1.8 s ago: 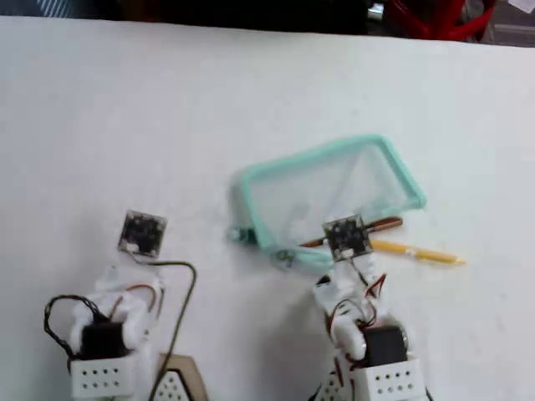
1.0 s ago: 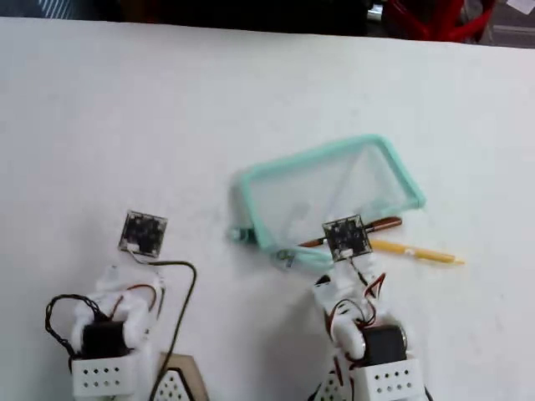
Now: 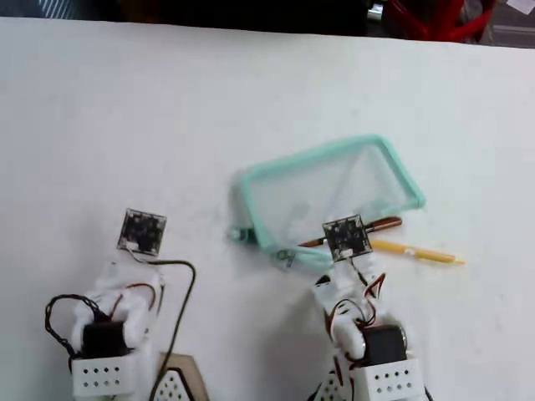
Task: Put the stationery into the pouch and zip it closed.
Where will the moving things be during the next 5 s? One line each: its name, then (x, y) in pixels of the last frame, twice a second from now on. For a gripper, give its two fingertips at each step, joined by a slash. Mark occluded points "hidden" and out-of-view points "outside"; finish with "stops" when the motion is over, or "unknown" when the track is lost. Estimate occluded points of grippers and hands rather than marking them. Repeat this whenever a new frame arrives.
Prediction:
translucent mesh pouch with teal trim: (328, 199) (328, 199) (328, 199) (328, 199) (328, 199) (327, 198) (326, 195) (325, 193) (322, 169) (310, 156) (286, 154)
left gripper: (133, 267)/(141, 269) (121, 270)/(130, 271) (109, 273)/(118, 273) (97, 276)/(106, 275) (80, 278)/(89, 277) (73, 279)/(83, 277) (73, 279)/(82, 277) (73, 278)/(82, 277) (86, 267)/(99, 266) (146, 220)/(200, 231) (158, 200)/(225, 219)
right gripper: (332, 267)/(341, 264) (303, 266)/(310, 255) (273, 266)/(280, 246) (244, 266)/(249, 236) (238, 248)/(246, 220) (239, 235)/(246, 211) (243, 225)/(249, 209) (248, 215)/(252, 206) (247, 149)/(252, 142) (238, 72)/(247, 68) (232, 57)/(242, 53)

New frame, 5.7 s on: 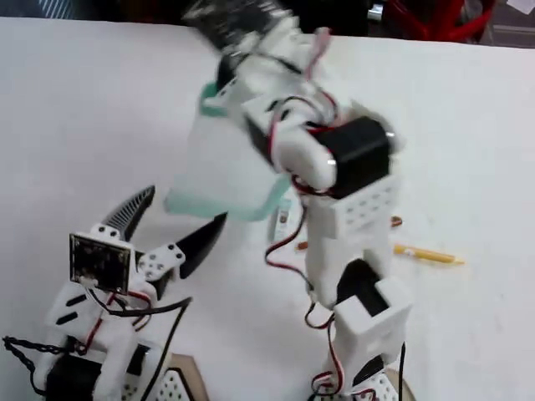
translucent mesh pouch with teal trim: (248, 153) (243, 166) (238, 179) (234, 192) (236, 206) (238, 199) (241, 198) (243, 212) (243, 207) (243, 191) (248, 175)
left gripper: (155, 185)/(227, 212) (150, 183)/(223, 212) (145, 180)/(218, 212) (148, 183)/(219, 220) (184, 211)/(238, 259) (210, 207)/(244, 237) (213, 196)/(249, 223) (210, 198)/(263, 248) (219, 200)/(265, 247) (227, 191)/(257, 217) (229, 173)/(254, 194)
right gripper: (226, 58)/(236, 53) (225, 104)/(234, 97) (225, 149)/(232, 141) (227, 183)/(232, 174) (235, 178)/(241, 169) (234, 159)/(241, 152) (231, 161)/(239, 154) (232, 183)/(240, 176) (230, 176)/(237, 168) (223, 152)/(232, 145) (222, 129)/(232, 123)

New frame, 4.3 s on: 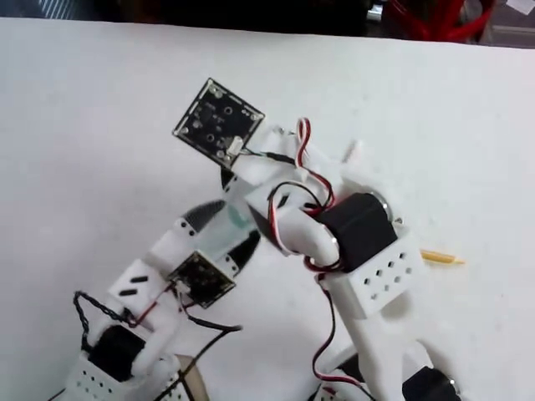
translucent mesh pouch with teal trim: (242, 199) (246, 179) (251, 168) (255, 158) (260, 147) (263, 150) (261, 151) (251, 151) (243, 153) stops
left gripper: (227, 200)/(260, 229) (227, 176)/(253, 199) (232, 168)/(255, 186) (236, 159)/(257, 174) (240, 150)/(258, 161) (244, 154)/(262, 165) (233, 151)/(255, 158) (217, 156)/(240, 160) (212, 163)/(234, 166) stops
right gripper: (224, 165)/(232, 157) (222, 134)/(231, 127) (223, 123)/(233, 117) (225, 113)/(235, 107) (227, 102)/(237, 98) (234, 104)/(247, 99) (238, 92)/(253, 87) (242, 76)/(256, 72) (277, 58)/(291, 55) (268, 63)/(287, 62) (253, 99)/(279, 93)

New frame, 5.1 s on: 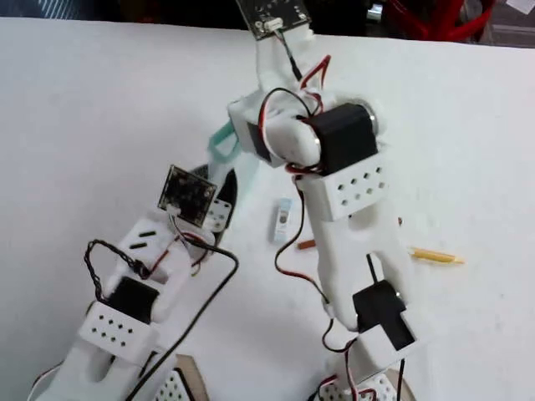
translucent mesh pouch with teal trim: (241, 154) (238, 154) (239, 156) (236, 156) (236, 154) (238, 151) (236, 154) (233, 153) (231, 147) stops
left gripper: (212, 164)/(233, 168) (210, 163)/(231, 167) (210, 164)/(231, 168) (211, 164)/(232, 168) (209, 163)/(231, 167) (210, 158)/(251, 169) (207, 154)/(246, 160) (204, 151)/(235, 152) stops
right gripper: (252, 107)/(279, 99) (247, 104)/(267, 99) (245, 114)/(257, 110) (236, 115)/(246, 111) (237, 112)/(246, 108) (236, 112)/(245, 107) (234, 111)/(243, 107) (238, 96)/(247, 92) (249, 72)/(258, 68) (252, 66)/(263, 63) (249, 60)/(268, 57)

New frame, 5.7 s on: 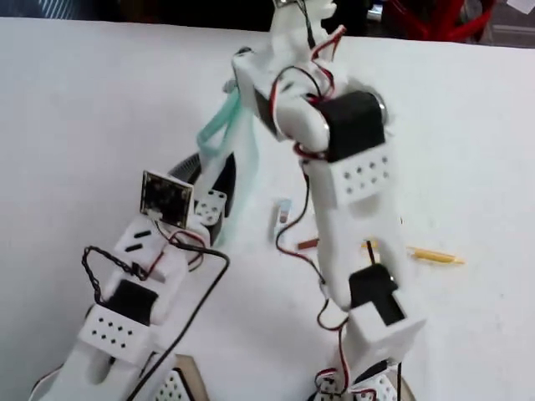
white pen: hidden hidden hidden (339, 180) (341, 181) (342, 182) (341, 188) (340, 186) (339, 165) (343, 120) (357, 87)
left gripper: (202, 151)/(233, 152) (203, 153)/(237, 156) (203, 155)/(242, 160) (203, 157)/(246, 165) (202, 159)/(243, 165) stops
right gripper: (244, 50)/(276, 48) (276, 87)/(307, 84) (307, 123)/(339, 121) (339, 160)/(370, 157) (339, 164)/(367, 164) (339, 169)/(364, 172) (339, 169)/(351, 170) (335, 165)/(348, 164) (332, 145)/(347, 144) (335, 104)/(353, 102) (347, 76)/(367, 74)

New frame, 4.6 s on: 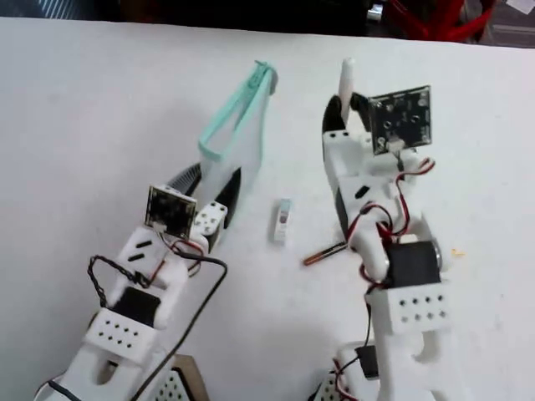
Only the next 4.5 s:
white pen: (344, 111) (360, 81) (299, 63) (237, 46) (200, 39) (207, 56) (223, 82) (232, 105) hidden hidden
right gripper: (336, 95)/(354, 94) (350, 71)/(370, 68) (287, 53)/(308, 49) (223, 35)/(246, 29) (185, 30)/(209, 22) (195, 48)/(217, 41) (213, 73)/(232, 65) (216, 101)/(241, 87) (203, 119)/(242, 90) (269, 86)/(314, 65)

